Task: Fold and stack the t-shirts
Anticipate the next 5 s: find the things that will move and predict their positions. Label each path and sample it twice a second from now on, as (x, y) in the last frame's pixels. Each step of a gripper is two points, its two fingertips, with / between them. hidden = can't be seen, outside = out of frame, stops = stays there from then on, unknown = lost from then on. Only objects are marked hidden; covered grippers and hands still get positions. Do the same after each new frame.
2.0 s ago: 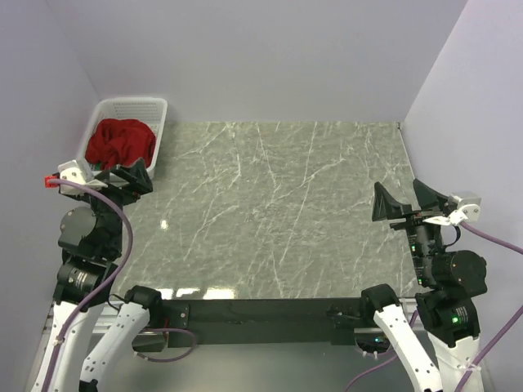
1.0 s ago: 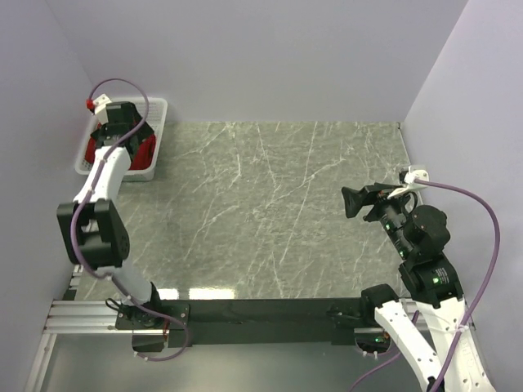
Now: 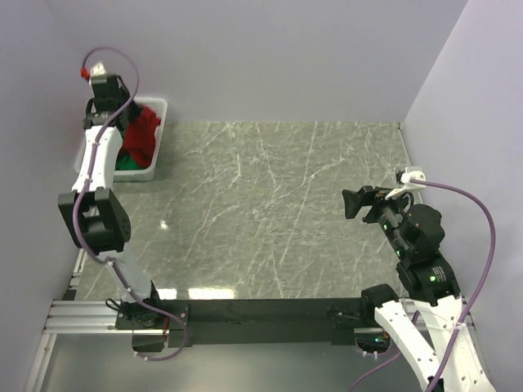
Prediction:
red t-shirt: (131, 135) (227, 114) (262, 190) (265, 195) (265, 195) (263, 195) (261, 190) (259, 182) (276, 189) stops
robot's left gripper: (138, 109)/(138, 109) (224, 69)/(224, 69) (222, 132)/(242, 127) (204, 186)/(226, 179) (243, 222)/(264, 218) (252, 214)/(264, 211) (219, 199)/(219, 199) (198, 149)/(199, 149) (179, 157)/(203, 155) (203, 188)/(219, 183) (212, 182)/(222, 178)
robot's right gripper: (344, 189)/(372, 187) (344, 187)/(371, 185) (333, 187)/(359, 185) (301, 193)/(320, 194) (296, 186)/(310, 186) (290, 193)/(301, 193) (323, 212)/(323, 212) (348, 216)/(348, 216) (358, 214)/(358, 214) (351, 210)/(351, 210) (350, 209)/(350, 209)

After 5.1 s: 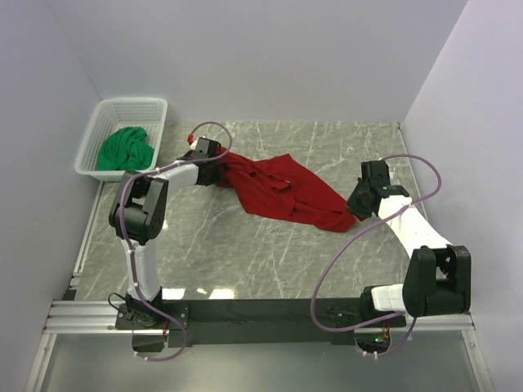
red t-shirt: (278, 189) (261, 174) (263, 185) (262, 188) (250, 194) (252, 195) (253, 195) (255, 198) (257, 212) stops
robot's left gripper: (216, 181)/(219, 180) (177, 156)/(177, 156) (185, 168)/(185, 168) (161, 166)/(161, 166) (186, 163)/(193, 162) (177, 193)/(194, 186) (189, 208)/(202, 203) (195, 206)/(195, 206) (159, 200)/(159, 200) (162, 216)/(162, 216) (164, 216)/(164, 216)
robot's right gripper: (350, 209)/(350, 209) (367, 195)/(367, 195) (368, 197)/(368, 197) (367, 194)/(367, 194) (354, 201)/(354, 201) (349, 197)/(349, 197) (346, 201)/(346, 201) (344, 206)/(344, 206) (327, 244)/(339, 247) (336, 236)/(346, 241) (335, 234)/(344, 238)

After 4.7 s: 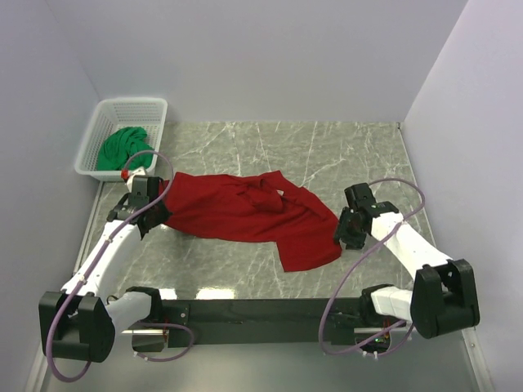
red t-shirt: (257, 214) (257, 214) (257, 213) (258, 212) (258, 212) (258, 211) (254, 199) (254, 129) (288, 142) (299, 185) (270, 202)
robot's left gripper: (163, 216)/(163, 216) (164, 216)/(164, 216) (165, 216)/(165, 216) (165, 214)/(165, 214) (166, 213)/(166, 213) (167, 213)/(167, 213) (166, 178)/(166, 178) (130, 58)/(130, 58) (111, 63)/(111, 63) (120, 79)/(120, 79) (174, 125)/(174, 125)
robot's right gripper: (336, 242)/(345, 246) (331, 226)/(340, 229) (325, 225)/(332, 226) (320, 203)/(329, 206) (343, 229)/(354, 234) (340, 234)/(349, 238) (345, 196)/(345, 196) (411, 89)/(411, 89) outside (515, 74)/(515, 74) (388, 111)/(388, 111)

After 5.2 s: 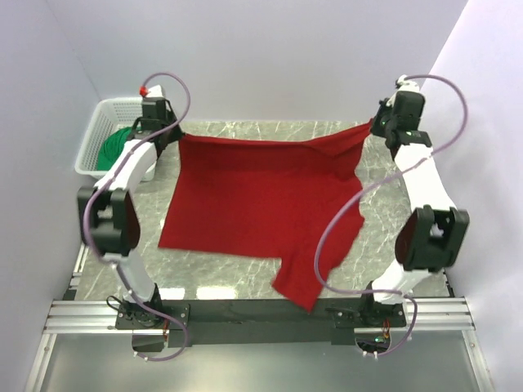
robot's left gripper: (179, 132)/(179, 132) (182, 132)/(182, 132) (183, 136)/(183, 136) (183, 155)/(183, 155) (183, 160)/(183, 160) (174, 165)/(193, 156) (179, 155)/(196, 147) (191, 155)/(208, 150) stops
robot's right gripper: (374, 124)/(374, 124) (364, 125)/(364, 125) (366, 136)/(366, 136) (358, 175)/(358, 175) (357, 177)/(357, 177) (347, 188)/(356, 195) (353, 151)/(361, 157) (344, 153)/(350, 160) (343, 155)/(344, 156) (356, 161)/(356, 161) (359, 156)/(365, 162)

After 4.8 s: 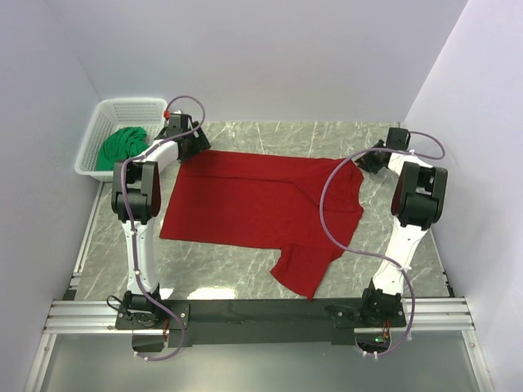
robot's left gripper: (190, 157)/(208, 148) (187, 151)/(208, 140) (181, 188)/(206, 180) (175, 197)/(201, 190) stops
robot's right gripper: (357, 162)/(358, 164) (334, 147)/(343, 151) (301, 197)/(308, 196) (305, 196)/(310, 195) (312, 194)/(315, 193) (312, 195)/(312, 195) (320, 189)/(323, 188) (307, 196)/(310, 195) (308, 202)/(311, 201) (311, 201)/(311, 201) (312, 194)/(312, 194)

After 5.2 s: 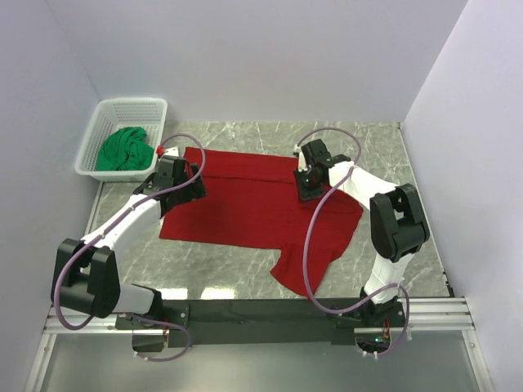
red t-shirt: (267, 207) (267, 207) (267, 207) (270, 207) (295, 205) stops
robot's left gripper: (177, 198)/(202, 191) (177, 199)/(202, 192) (182, 203)/(206, 196) (180, 203)/(204, 195) (178, 203)/(201, 194) (179, 211)/(202, 202) (180, 214)/(202, 205) (180, 213)/(202, 204) (184, 222)/(206, 214) stops
robot's right gripper: (300, 202)/(302, 201) (330, 191)/(340, 193) (358, 215)/(367, 222) (360, 214)/(360, 214) (384, 195)/(386, 198) (373, 228)/(380, 235) (357, 248)/(361, 253) (349, 216)/(355, 220) (364, 232)/(369, 238) (367, 237)/(367, 237) (375, 250)/(375, 250)

